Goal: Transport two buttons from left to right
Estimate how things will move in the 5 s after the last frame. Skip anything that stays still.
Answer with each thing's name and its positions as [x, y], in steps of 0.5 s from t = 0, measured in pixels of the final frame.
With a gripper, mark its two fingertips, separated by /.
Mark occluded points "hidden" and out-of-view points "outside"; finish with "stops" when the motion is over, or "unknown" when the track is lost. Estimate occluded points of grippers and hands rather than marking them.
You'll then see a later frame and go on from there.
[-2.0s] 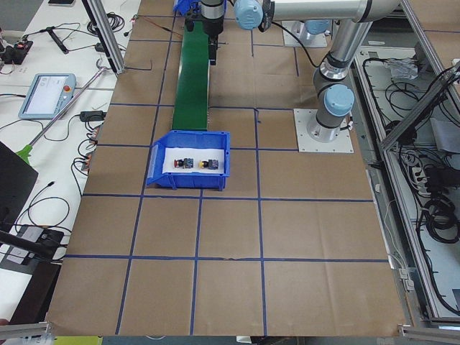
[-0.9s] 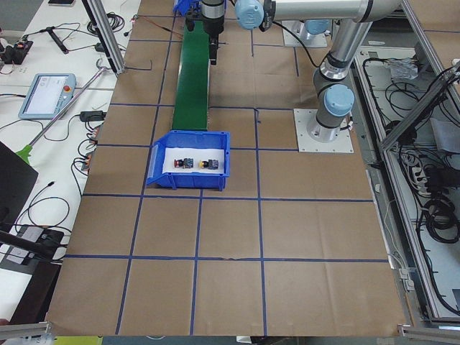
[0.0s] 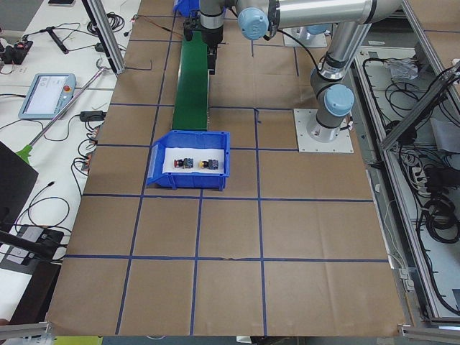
yellow-capped push button: [208, 165] [208, 165] [208, 165] [208, 165] [208, 165] [208, 165] [208, 165] [208, 165] [208, 165] [204, 158] [194, 144]
robot's left gripper: [212, 75]/[213, 60] [210, 104]/[213, 86] [215, 133]/[216, 113] [208, 150]/[209, 131] [209, 164]/[209, 145] [209, 166]/[210, 148] [208, 170]/[209, 152] [209, 173]/[210, 155] [209, 172]/[210, 160] [206, 169]/[207, 161] [197, 160]/[198, 151]

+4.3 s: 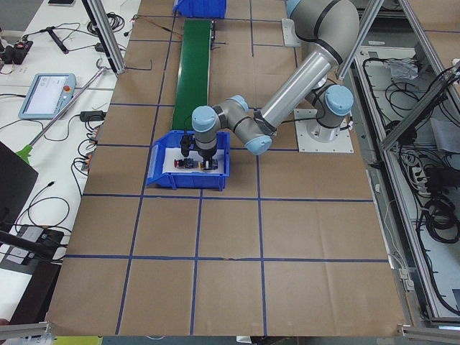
yellow-capped push button: [208, 165] [199, 150] [189, 135] [181, 121] [185, 106] [189, 101] [192, 107] [191, 107] [190, 108] [191, 105] [191, 102]
robot's left gripper: [209, 170]/[209, 162] [201, 165]/[202, 157] [192, 152]/[193, 144] [180, 126]/[182, 118] [183, 101]/[184, 94] [190, 107]/[192, 100] [193, 112]/[194, 106] [191, 115]/[193, 108] [185, 113]/[189, 101] [182, 98]/[186, 83] [185, 90]/[189, 75]

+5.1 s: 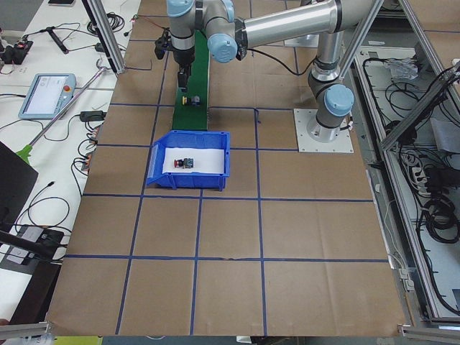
yellow-capped push button: [191, 101] [191, 97] [192, 94] [192, 91] [192, 89] [192, 86] [192, 83] [192, 80] [193, 78] [193, 75] [194, 72]
red-capped push button: [184, 163] [184, 163] [184, 163] [184, 163] [184, 163] [184, 163] [184, 163] [184, 163] [184, 163] [185, 145] [186, 126]
robot's left gripper: [185, 92]/[188, 76] [183, 114]/[186, 97] [182, 138]/[185, 119] [177, 157]/[180, 139] [176, 165]/[179, 147] [179, 170]/[182, 153] [181, 173]/[184, 156] [181, 171]/[183, 157] [180, 167]/[181, 160] [179, 158]/[180, 151] [185, 137]/[186, 130]

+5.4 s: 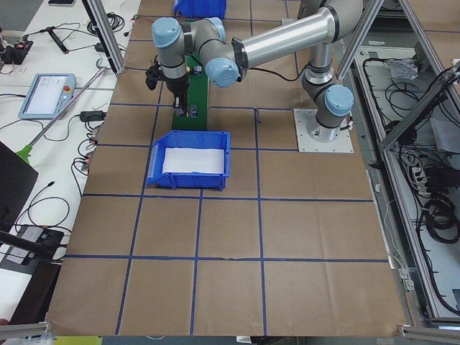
yellow-capped push button: [194, 70] [194, 67] hidden hidden hidden hidden hidden hidden hidden [195, 45] [195, 42]
red-capped push button: [187, 111] [189, 94] [188, 95] [186, 108] [186, 116] [187, 115] [187, 113] [188, 111] [188, 108] [189, 104] [189, 101]
robot's left gripper: [184, 114]/[185, 108] [187, 93]/[188, 87] [185, 96]/[186, 90] [183, 113]/[184, 107] [184, 119]/[185, 114] [184, 118]/[186, 113] [183, 119]/[186, 108] [181, 108]/[185, 93] [193, 83]/[197, 68] [208, 64]/[209, 50] [212, 60]/[213, 46]
robot's right gripper: outside outside [234, 1]/outside [219, 11]/[220, 2] [206, 20]/[208, 11] [199, 22]/[201, 13] [198, 26]/[201, 18] [196, 32]/[199, 24] [197, 37]/[199, 29] [196, 41]/[199, 33] [196, 44]/[198, 36]

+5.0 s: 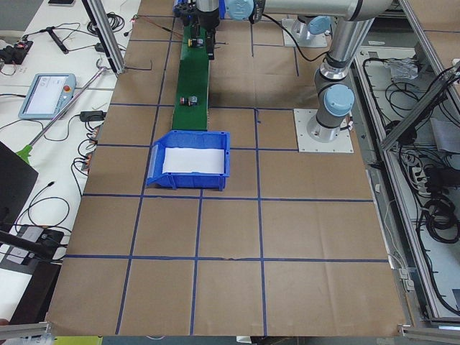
red-capped push button: [189, 101] [189, 97] [190, 94] [190, 90] [190, 87] [190, 84] [190, 80] [191, 77] [191, 74] [191, 71] [192, 68]
robot's right gripper: [196, 44]/[198, 36] [197, 44]/[199, 35] [200, 41]/[201, 37] [194, 22]/[194, 17] outside outside outside outside [213, 2]/outside [215, 3]/outside [216, 3]/outside

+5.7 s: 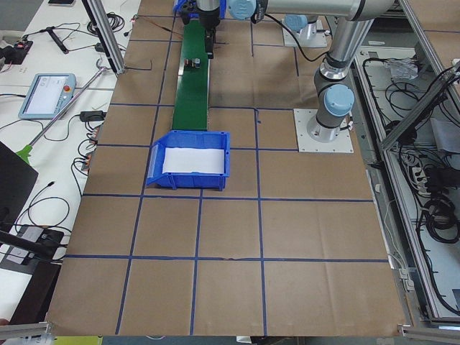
red-capped push button: [192, 63] [192, 60] [192, 57] [193, 54] [193, 52] [193, 49] [194, 46] [194, 44] [194, 41] [194, 38] [194, 37]
robot's right gripper: [215, 1]/outside outside outside outside outside [200, 4]/outside [198, 18]/[200, 8] [198, 33]/[200, 23] [194, 40]/[197, 32] stops

